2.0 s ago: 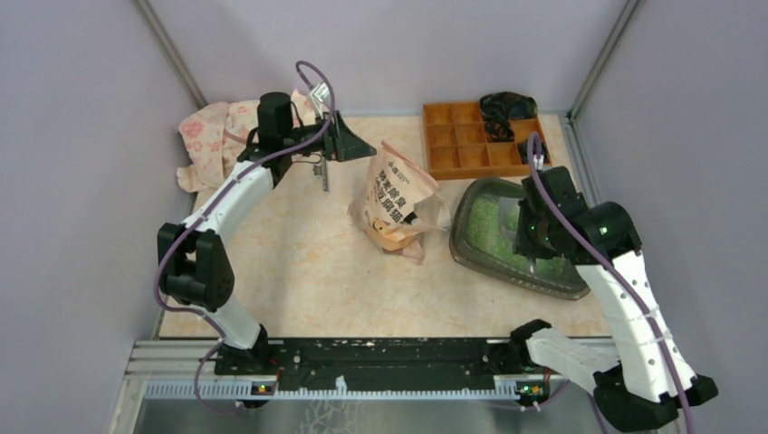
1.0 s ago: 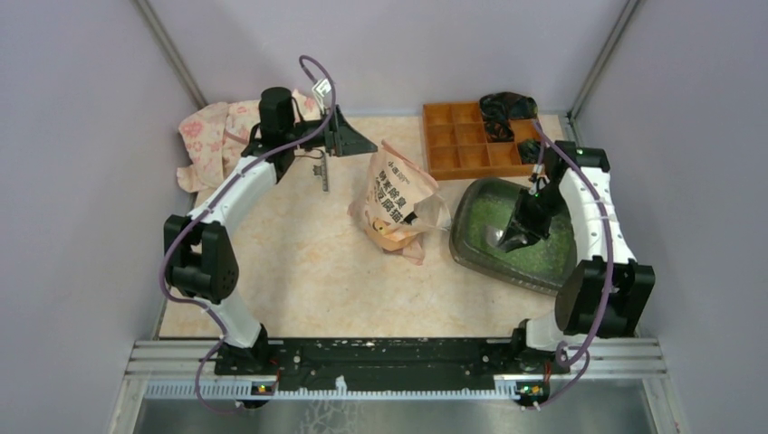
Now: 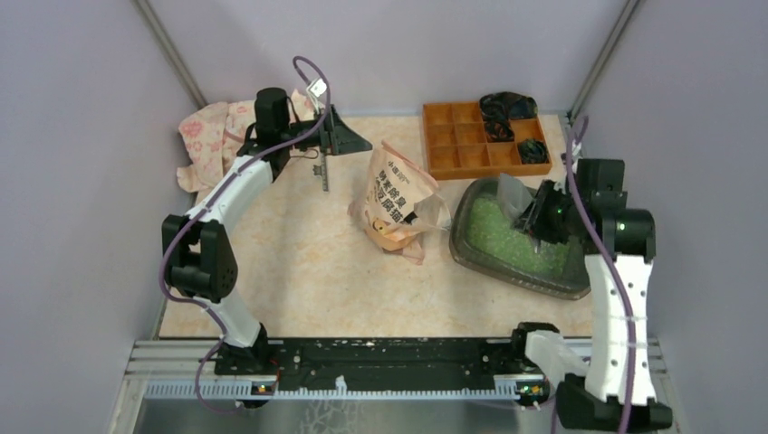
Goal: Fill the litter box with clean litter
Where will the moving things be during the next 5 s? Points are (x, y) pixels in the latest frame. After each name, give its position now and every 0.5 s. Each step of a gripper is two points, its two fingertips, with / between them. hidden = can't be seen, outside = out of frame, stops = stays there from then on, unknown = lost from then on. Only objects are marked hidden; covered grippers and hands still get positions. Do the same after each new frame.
peach printed litter bag: (397, 201) (397, 201) (397, 201) (397, 201) (397, 201) (397, 201) (397, 201) (400, 195) (401, 177) (400, 176) (396, 224)
grey metal scoop: (520, 206) (435, 232) (360, 245) (345, 252) (340, 259) stops
robot's left gripper: (363, 146)/(371, 146) (332, 138)/(348, 131) (272, 144)/(293, 131) (273, 155)/(294, 141) (276, 153)/(296, 140) (279, 153)/(298, 140) (281, 156)/(299, 144) (282, 159)/(300, 147) (284, 164)/(302, 152) (284, 168)/(302, 157) (286, 171)/(303, 160)
robot's right gripper: (516, 225)/(522, 228) (445, 252)/(450, 251) (368, 256)/(372, 253) (349, 277)/(358, 270) (371, 188)/(394, 173) (395, 189)/(417, 172) (404, 166)/(428, 148) (396, 173)/(413, 159) (386, 128)/(387, 127) (387, 135)/(388, 135) (376, 152)/(404, 152)

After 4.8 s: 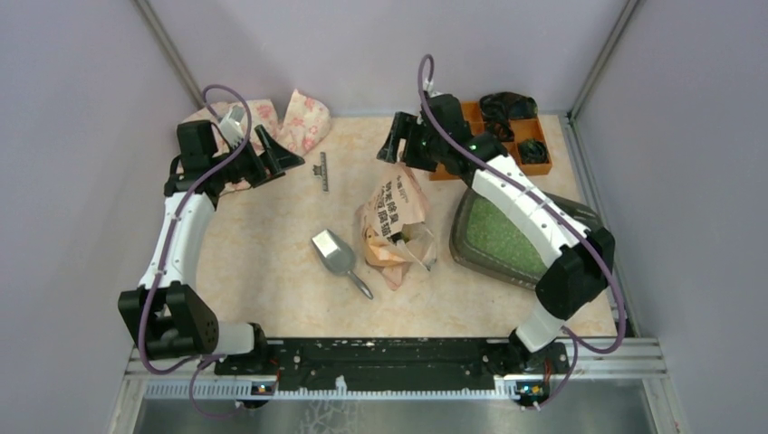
peach printed litter bag: (396, 225) (395, 221) (394, 221) (391, 219) (390, 219) (383, 209) (380, 213) (374, 212) (377, 207) (376, 211) (378, 216)
robot's left gripper: (286, 171)/(303, 160) (286, 170)/(303, 159) (286, 170)/(303, 159) (286, 170)/(303, 159) (287, 171)/(304, 159) (288, 170)/(304, 159) (291, 171)/(307, 161) (303, 170)/(312, 165) (326, 196)/(327, 196) (364, 246)/(364, 246) (379, 205)/(379, 205)
robot's right gripper: (379, 155)/(404, 161) (404, 229)/(424, 219) (415, 265)/(445, 253) (412, 253)/(443, 243) (409, 247)/(415, 245) (390, 189)/(390, 189) (389, 192)/(389, 192) (392, 186)/(401, 181) (422, 175)/(432, 173) (399, 213)/(404, 211) (366, 232)/(369, 231)

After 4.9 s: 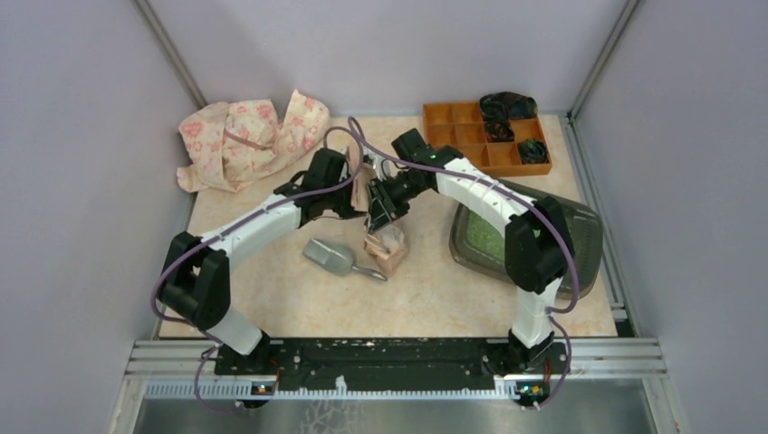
peach printed litter bag: (377, 216) (390, 218) (400, 219) (399, 218) (395, 208) (391, 198) (387, 186) (388, 176) (384, 171) (384, 179) (387, 189)
robot's left gripper: (377, 212)/(378, 212) (373, 192)/(374, 192) (358, 202)/(365, 201) (339, 212)/(367, 205) (336, 218)/(363, 212) (344, 235)/(367, 232) (348, 215)/(366, 216) (363, 212)/(388, 218) (370, 196)/(370, 196) (355, 218)/(355, 218) (345, 223)/(362, 225)
robot's right gripper: (368, 232)/(371, 231) (392, 210)/(400, 207) (420, 221)/(447, 214) (394, 246)/(423, 244) (397, 242)/(397, 242) (387, 172)/(388, 172) (387, 171)/(387, 171) (384, 164)/(384, 164) (378, 163)/(378, 163) (386, 139)/(387, 139) (398, 127)/(402, 129)

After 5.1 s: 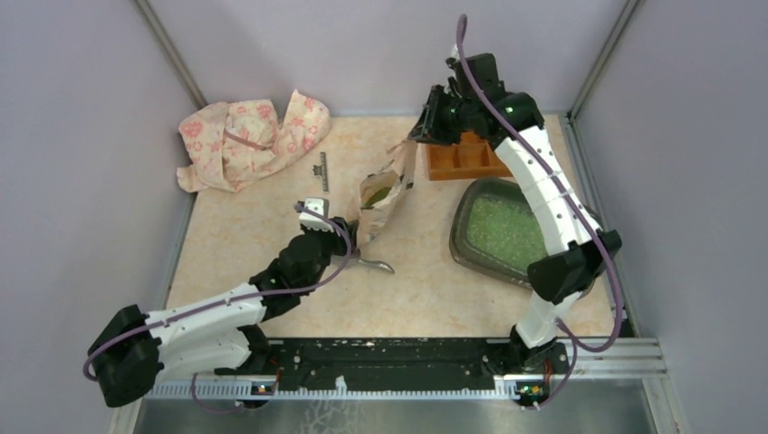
peach printed litter bag: (388, 192) (395, 200) (403, 207) (406, 208) (403, 206) (402, 203) (403, 205) (402, 206) (404, 204) (403, 199) (403, 193)
robot's left gripper: (339, 219)/(357, 220) (333, 219)/(355, 220) (340, 223)/(364, 228) (352, 245)/(377, 250) (363, 257)/(372, 241) (378, 263)/(377, 237) (380, 256)/(375, 228) (372, 237)/(367, 212) (383, 237)/(380, 215) (372, 215)/(370, 202) (365, 213)/(365, 185)
robot's right gripper: (411, 136)/(417, 138) (429, 168)/(445, 175) (441, 158)/(456, 170) (438, 179)/(439, 179) (433, 178)/(433, 179) (430, 175)/(430, 175) (429, 175)/(430, 176) (428, 176)/(429, 176) (427, 176)/(428, 176) (430, 172)/(431, 172) (430, 149)/(430, 150)

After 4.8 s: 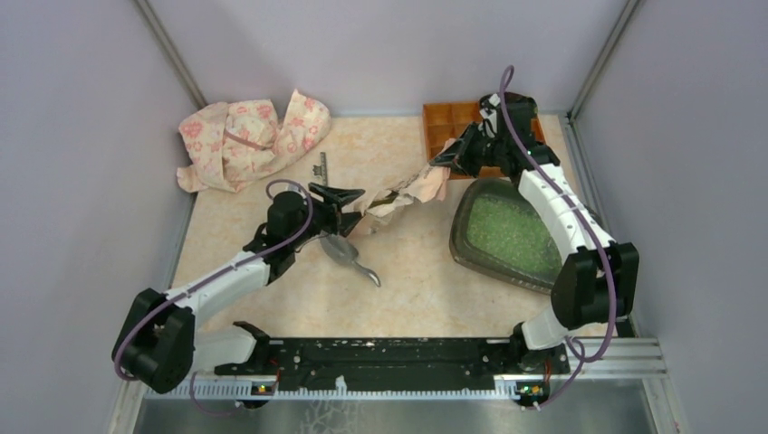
peach printed litter bag: (403, 195) (403, 188) (402, 189) (402, 192) (400, 190) (405, 196) (419, 206) (427, 211) (431, 213) (426, 206) (413, 193)
grey metal scoop: (344, 254) (325, 257) (331, 251) stops
robot's left gripper: (363, 210)/(362, 190) (367, 215)/(368, 185) (370, 224)/(372, 193) (377, 206)/(378, 176) (371, 192)/(372, 189) (362, 198)/(365, 175) (344, 190)/(347, 169) (348, 186)/(353, 166) (367, 170)/(374, 154) (366, 180)/(377, 166) (366, 184)/(377, 172)
robot's right gripper: (433, 162)/(433, 162) (425, 141)/(425, 141) (423, 143)/(423, 144) (427, 148)/(428, 149) (429, 152)/(429, 153) (422, 130)/(437, 142) (460, 192)/(472, 198) (481, 167)/(497, 174) (449, 266)/(455, 268) (425, 273)/(435, 276) (425, 204)/(437, 209)

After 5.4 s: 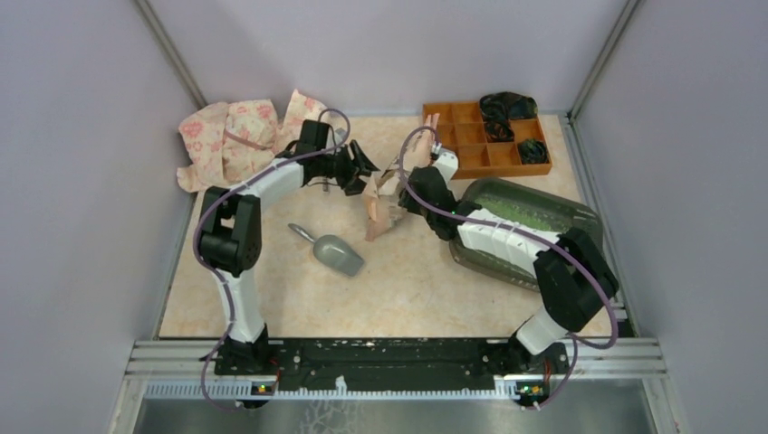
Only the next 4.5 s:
peach printed litter bag: (397, 183) (380, 187) (373, 189) (389, 215) (404, 237) (405, 236) (400, 236) (403, 185) (393, 133) (386, 212)
robot's left gripper: (376, 190)/(386, 177) (385, 184)/(394, 171) (379, 188)/(386, 172) (380, 191)/(385, 174) (380, 187)/(385, 171) (379, 189)/(385, 173) (377, 191)/(383, 173) (367, 185)/(372, 168) (352, 178)/(356, 161) (335, 180)/(342, 165)
robot's right gripper: (402, 193)/(413, 196) (371, 187)/(380, 188) (355, 190)/(362, 189) (387, 181)/(393, 179) (449, 234)/(451, 235) (454, 248)/(472, 255) (431, 245)/(449, 255) (415, 182)/(415, 182) (371, 112)/(371, 112) (396, 181)/(397, 180)

